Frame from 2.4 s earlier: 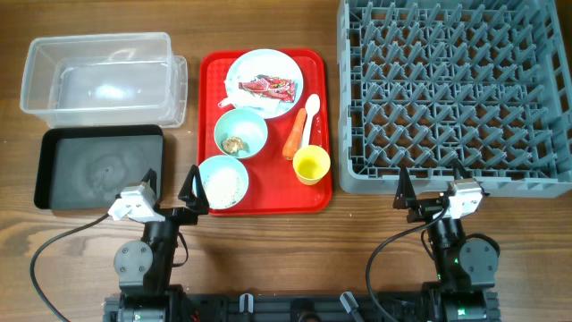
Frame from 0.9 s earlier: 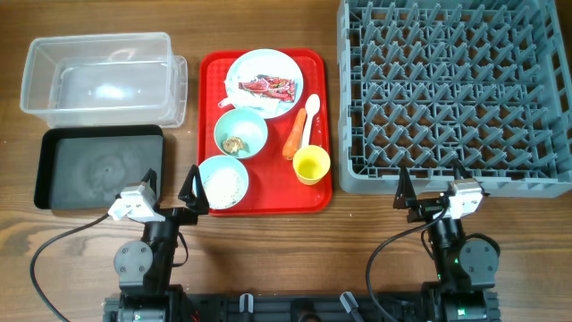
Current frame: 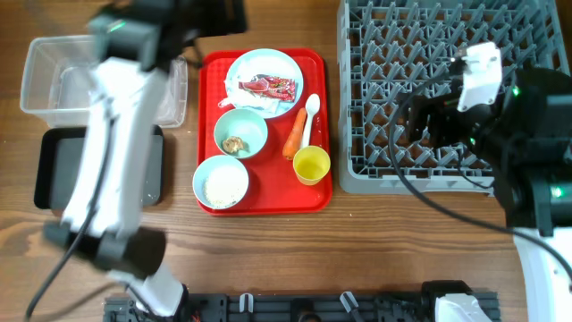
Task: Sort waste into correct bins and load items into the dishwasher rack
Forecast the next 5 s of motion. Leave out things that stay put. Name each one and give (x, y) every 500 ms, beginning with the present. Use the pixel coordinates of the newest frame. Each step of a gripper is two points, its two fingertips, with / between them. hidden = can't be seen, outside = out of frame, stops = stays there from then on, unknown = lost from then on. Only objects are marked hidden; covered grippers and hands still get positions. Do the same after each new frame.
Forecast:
red wrapper: (267, 88) (270, 86) (272, 87) (172, 65) (142, 91) (141, 99) (141, 99) hidden (141, 99) stops
crumpled white napkin: (253, 95) (255, 96) (262, 96) (156, 84) (135, 81) stops
green bowl: (240, 133) (240, 133) (240, 133) (240, 133) (240, 133) (240, 133) (240, 135) (166, 123) (114, 137) (183, 98) (223, 113)
brown food scrap: (233, 145) (233, 145) (233, 145) (233, 145) (233, 145) (233, 145) (233, 147) (158, 134) hidden (63, 185) (63, 185)
left gripper: (241, 2)/(245, 29) (254, 80)/(272, 82) (256, 83)/(266, 86) (151, 60)/(157, 63) (142, 19)/(153, 33) (265, 118)/(288, 123) (257, 140)/(271, 141) (186, 107)/(195, 109) (105, 123)/(102, 129) (191, 89)/(193, 97) (240, 108)/(252, 114)
right gripper: (409, 136)/(409, 104) (380, 139)/(380, 115) (379, 139)/(379, 115) (377, 137)/(377, 116) (376, 135)/(376, 119) stops

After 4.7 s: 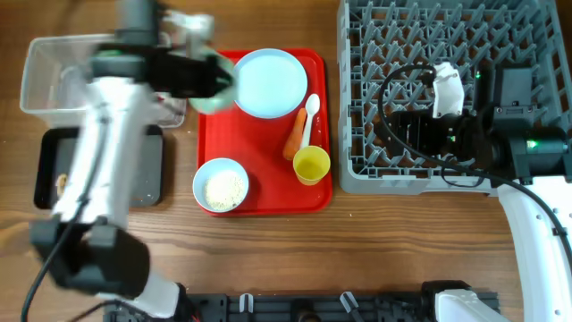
green bowl: (211, 82) (231, 133) stops
light blue bowl: (221, 184) (221, 184) (221, 186) (222, 187) (167, 138) (111, 131) (101, 129) (115, 114) (151, 109) (187, 105) (207, 137)
white rice: (224, 189) (224, 189) (225, 191) (225, 192) (167, 145) (106, 148) (105, 168) (110, 170) stops
left gripper: (225, 75)/(230, 84) (250, 131)/(267, 134) (245, 157)/(262, 160) (240, 183)/(257, 186) (180, 127)/(190, 129) (110, 115)/(107, 120) (86, 114)/(83, 121) (96, 101)/(94, 108) (140, 96)/(137, 102) (183, 91)/(181, 96) (228, 121)/(229, 122)

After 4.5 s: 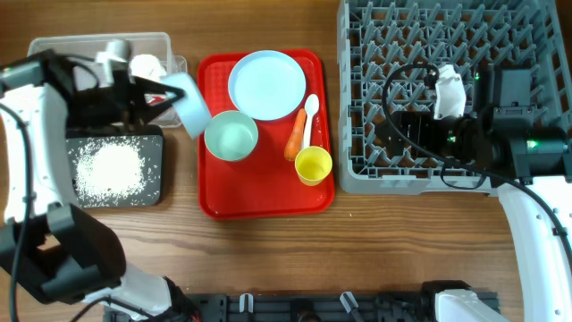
light blue bowl: (187, 105) (207, 137) (227, 169) (239, 189) stops
yellow cup: (313, 165) (313, 165) (313, 165) (312, 159) (311, 141) (286, 83) (289, 75) (294, 76) (293, 76) (329, 68) (394, 84)
left gripper: (183, 91)/(181, 96) (228, 121)/(229, 122) (272, 150)/(276, 149) (297, 160)/(304, 157) (295, 139)/(302, 136) (264, 80)/(265, 89) (264, 69)/(262, 86) (269, 69)/(267, 84) (271, 68)/(267, 82) (279, 70)/(278, 75) (261, 71)/(260, 75)
right gripper: (375, 134)/(375, 123) (376, 133)/(376, 122) (377, 133)/(377, 121) (376, 130)/(376, 118) (375, 124)/(375, 113) (354, 103)/(355, 85) (314, 93)/(316, 54) (305, 96)/(308, 55) (297, 92)/(308, 57) (332, 80)/(346, 50) (391, 83)/(407, 65)

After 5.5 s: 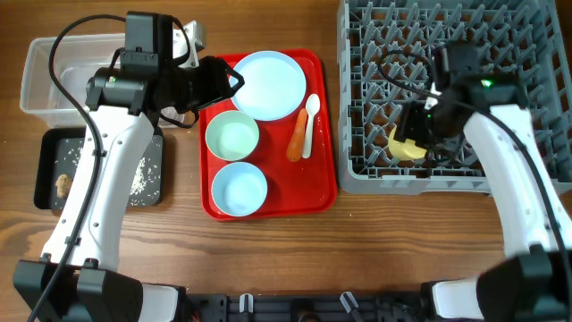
yellow cup: (408, 144) (402, 161) stops
carrot: (297, 136) (297, 136) (297, 136) (297, 136) (296, 133) (266, 133) (132, 167) (106, 175) stops
left gripper: (243, 79)/(242, 83) (249, 82)/(249, 89) (290, 139)/(313, 145) (290, 140)/(307, 145) (289, 138)/(303, 141) (260, 136)/(272, 140) (132, 162)/(129, 175) (106, 128)/(90, 153) (185, 92)/(186, 116) (205, 84)/(211, 108) (139, 59)/(159, 87)
right gripper: (399, 139)/(415, 131) (387, 95)/(393, 59) (388, 93)/(394, 55) (388, 93)/(394, 55) (388, 93)/(394, 56) (388, 94)/(394, 56) (388, 94)/(394, 56) (386, 90)/(393, 52) (296, 94)/(299, 65) (260, 104)/(263, 77) (246, 126)/(251, 109)

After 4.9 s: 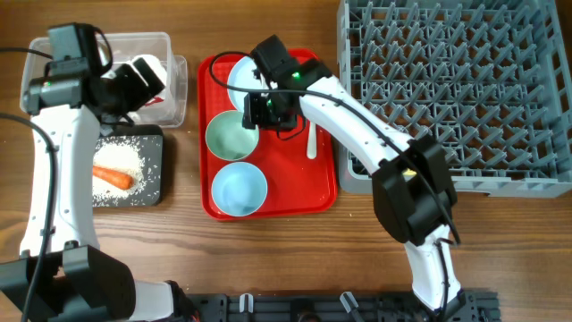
green bowl: (232, 135) (234, 133) (345, 13) (375, 11) (385, 16) (371, 27) (366, 35) (366, 35) hidden (366, 35) (366, 35)
light blue bowl: (240, 189) (240, 189) (240, 189) (240, 189) (240, 189) (240, 189) (240, 188) (252, 172) (324, 62) (375, 52) (396, 54)
left gripper: (143, 59)/(163, 87) (122, 58)/(145, 86) stops
right gripper: (245, 125)/(248, 104) (251, 130)/(261, 131) (352, 29)/(357, 18) (378, 23)/(383, 11) (383, 23)/(387, 8) (332, 67)/(332, 47) (249, 159)/(241, 137) (263, 157)/(266, 150) (325, 70)/(333, 57) (384, 54)/(388, 43) (409, 54)/(411, 44)

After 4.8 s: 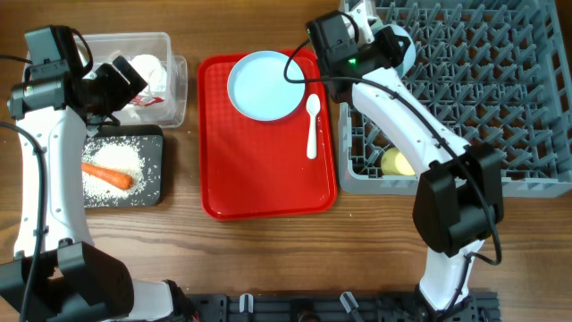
light blue bowl: (393, 51) (401, 59) hidden (409, 53) (399, 58) (388, 66) (373, 86) (366, 98) stops
light blue plate: (266, 85) (266, 85) (266, 85) (266, 85) (266, 85) (266, 85) (266, 85) (266, 85) (266, 85) (251, 106) (247, 110)
right gripper: (405, 50)/(408, 40) (416, 61)/(416, 50) (414, 61)/(414, 50) (418, 55)/(424, 45) (410, 63)/(415, 53) (397, 72)/(401, 62) (368, 84)/(366, 68) (309, 94)/(302, 67) (250, 112)/(250, 89) (260, 128)/(262, 113) (283, 117)/(283, 100)

